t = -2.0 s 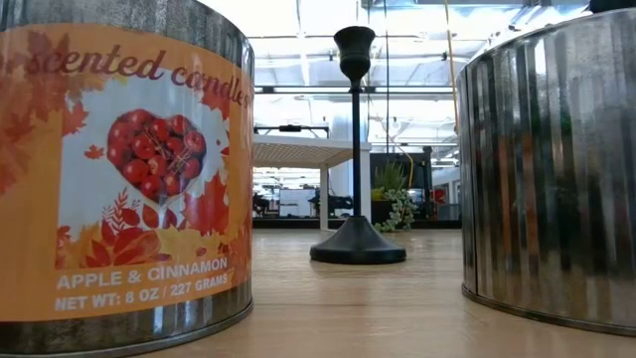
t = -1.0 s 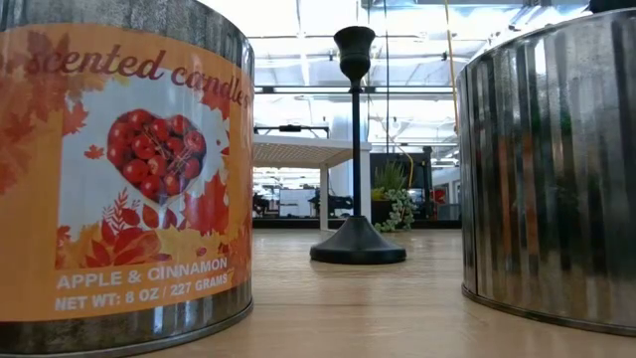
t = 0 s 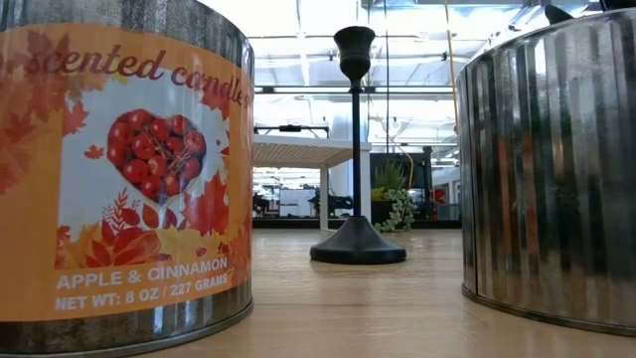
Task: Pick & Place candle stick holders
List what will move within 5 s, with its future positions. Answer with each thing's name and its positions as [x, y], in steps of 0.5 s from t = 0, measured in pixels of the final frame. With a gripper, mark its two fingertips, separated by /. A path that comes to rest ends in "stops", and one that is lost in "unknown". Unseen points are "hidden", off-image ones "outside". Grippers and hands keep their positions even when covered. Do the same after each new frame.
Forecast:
black robot gripper: [547, 8]/[602, 0] [547, 8]/[602, 0] [547, 7]/[601, 0] [547, 7]/[600, 0] [547, 19]/[594, 11] [547, 28]/[588, 20] [547, 28]/[588, 20] [547, 28]/[588, 20] [547, 28]/[588, 20] [546, 28]/[587, 20] [540, 29]/[583, 22]

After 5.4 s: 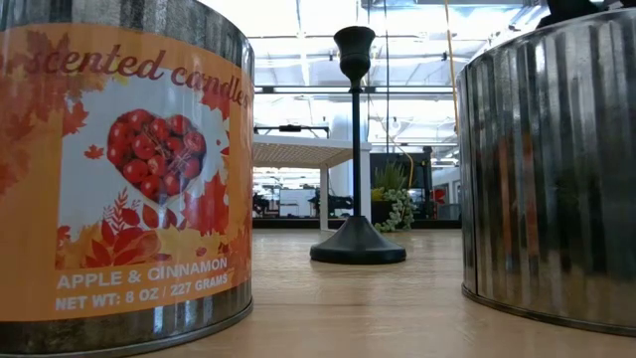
black candlestick holder: [357, 147] [357, 147] [357, 147] [357, 147] [357, 147] [357, 147] [358, 147] [355, 148] [337, 118] [311, 38] [295, 50]
black robot gripper: [535, 32]/[578, 24] [529, 34]/[570, 24] [522, 32]/[557, 18] [495, 29]/[521, 7] [462, 55]/[486, 32] [401, 90]/[420, 65] [343, 121]/[362, 91] [329, 133]/[330, 132] [320, 99]/[316, 102] [306, 10]/[302, 13] [290, 41]/[286, 43]

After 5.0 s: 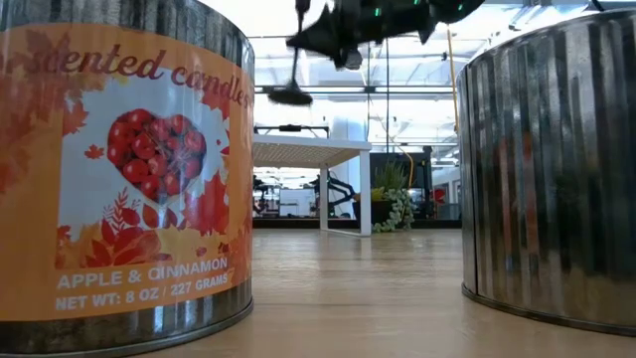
black candlestick holder: [295, 50] [304, 84] [309, 105] stops
black robot gripper: [290, 41]/[286, 43] [298, 82]/[294, 85] [302, 108]/[299, 111] [302, 111]/[301, 113] [299, 111]/[307, 114] [309, 95]/[317, 102] [328, 85]/[332, 92] [344, 41]/[342, 53] [345, 12]/[342, 26] stops

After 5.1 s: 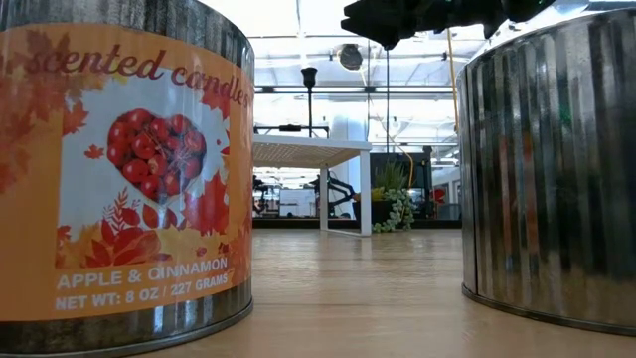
gold candlestick holder: hidden hidden hidden [282, 66] [287, 69] [292, 73] [301, 69] [314, 52] hidden hidden hidden
candle tin with orange label: [115, 173] [158, 174] stops
black robot gripper: [345, 10]/[341, 24] [345, 10]/[341, 25] [310, 2]/[305, 4] [274, 0]/[286, 5] [276, 8]/[291, 13] [289, 19]/[300, 22] [302, 18]/[311, 20] [318, 0]/[324, 0] [273, 0]/[276, 0] [248, 48]/[245, 50] [252, 69]/[249, 71]

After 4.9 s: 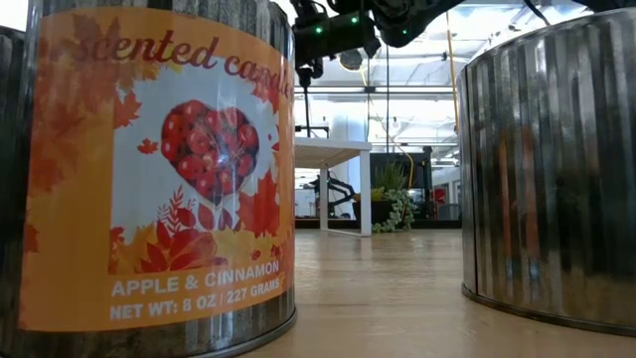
black robot gripper: [252, 70]/[249, 72] [250, 68]/[247, 70] [249, 78]/[246, 80] [247, 72]/[244, 74] [248, 76]/[245, 78] [247, 82]/[251, 84] [246, 87]/[257, 89] [247, 87]/[260, 91] [257, 81]/[269, 85] [285, 52]/[294, 58] [342, 61]/[348, 68]

